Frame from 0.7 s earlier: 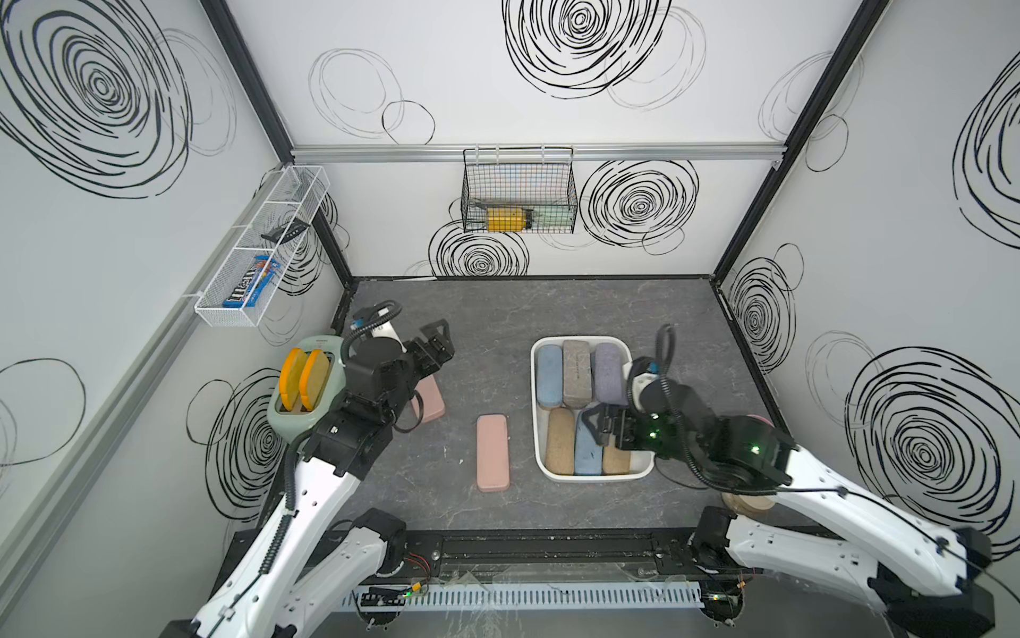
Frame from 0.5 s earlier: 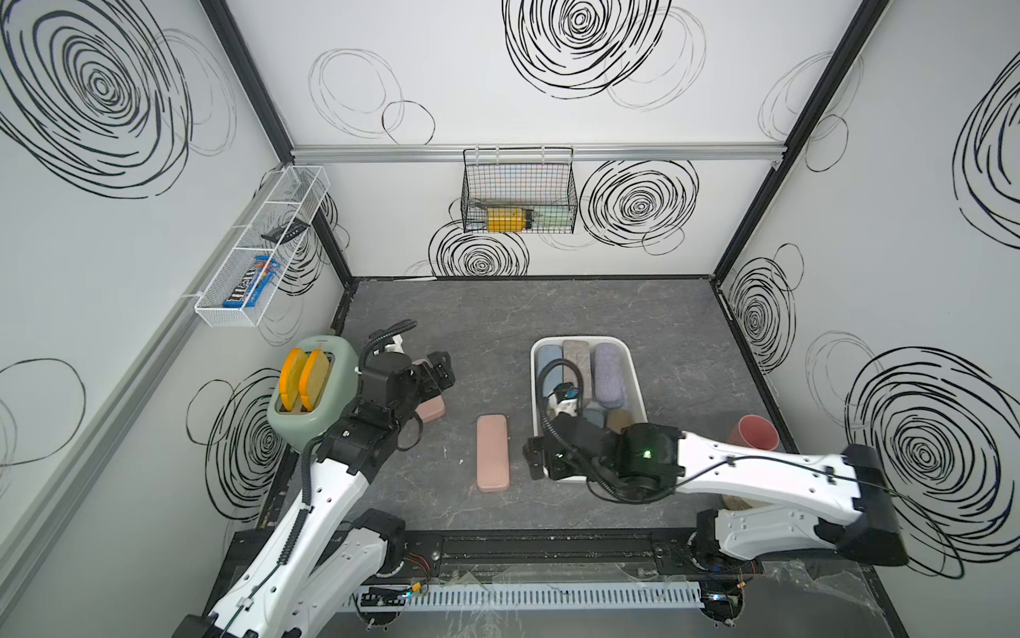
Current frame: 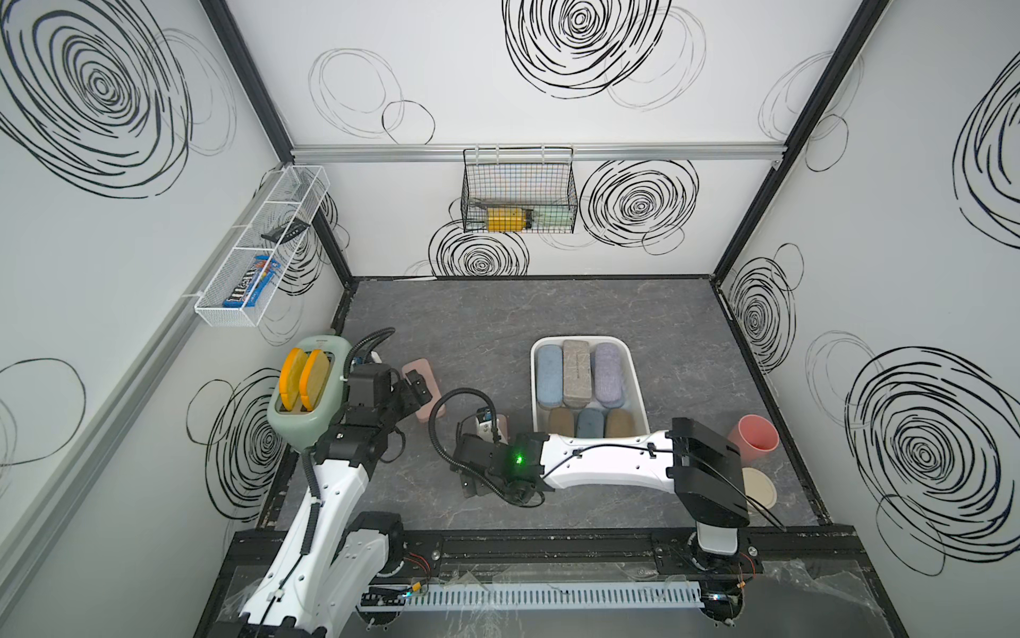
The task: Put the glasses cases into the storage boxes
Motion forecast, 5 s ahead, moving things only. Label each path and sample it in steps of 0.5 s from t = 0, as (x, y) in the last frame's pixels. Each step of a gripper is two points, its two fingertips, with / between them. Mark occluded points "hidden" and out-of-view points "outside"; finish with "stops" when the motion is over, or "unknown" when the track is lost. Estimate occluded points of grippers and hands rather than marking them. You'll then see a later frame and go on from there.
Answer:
pink glasses case: (492, 451) (492, 451) (492, 451) (492, 451) (505, 426) (585, 422) (607, 434) stops
left gripper: (426, 389)/(411, 373) (436, 390)/(421, 376) (439, 393)/(425, 377) (439, 393)/(425, 377) (438, 394)/(424, 376) (440, 395)/(425, 378) (444, 398)/(431, 379) (445, 399)/(432, 380) (446, 400)/(435, 381) (445, 402)/(430, 383) (454, 390)/(437, 373)
right gripper: (464, 475)/(496, 475) (466, 468)/(504, 465) (470, 462)/(509, 459) (471, 458)/(509, 455) (487, 433)/(524, 430) (568, 427)/(604, 424) (589, 436)/(626, 434) (590, 439)/(626, 437) (591, 439)/(630, 437) (586, 427)/(623, 427) (594, 419)/(620, 431)

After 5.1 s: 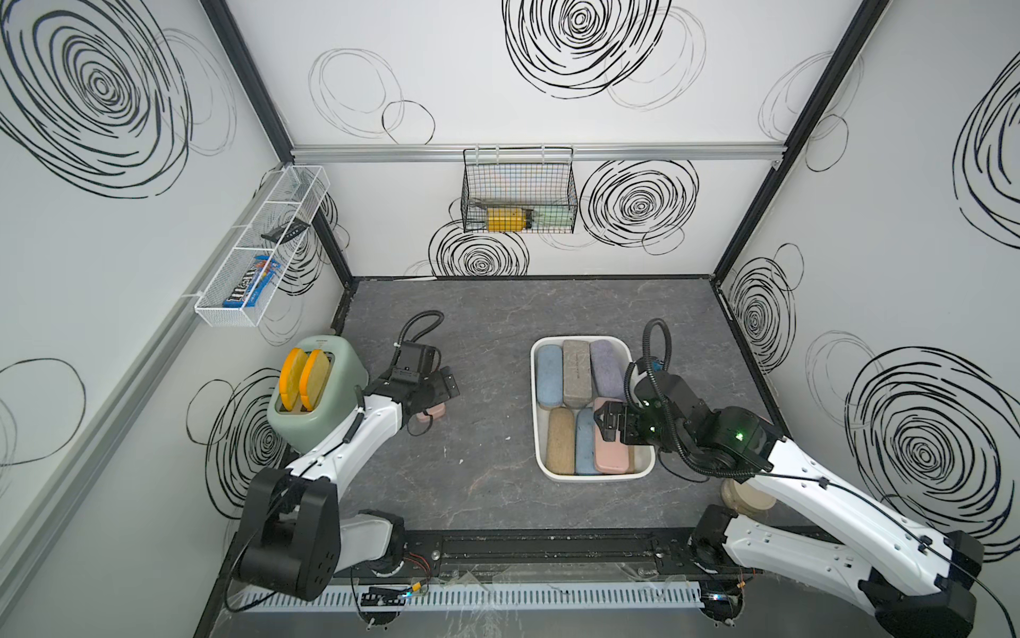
pink glasses case: (424, 391) (424, 391) (424, 391) (424, 391) (504, 386) (561, 434) (568, 437) stops
left gripper: (456, 388)/(438, 372) (446, 389)/(414, 388) (448, 392)/(411, 400) (445, 394)/(410, 402) (516, 410)/(486, 402) (567, 456)/(557, 426) (583, 447)/(557, 436) (587, 442)/(553, 439) (576, 428)/(544, 419) (490, 367)/(474, 345) (439, 375)/(390, 376)
right gripper: (596, 418)/(620, 432) (602, 418)/(620, 437) (601, 419)/(620, 439) (604, 419)/(622, 440) (615, 412)/(630, 434) (630, 405)/(641, 430) (634, 404)/(645, 429) (640, 405)/(653, 431) (643, 404)/(654, 432) (651, 392)/(656, 421) (670, 392)/(686, 405)

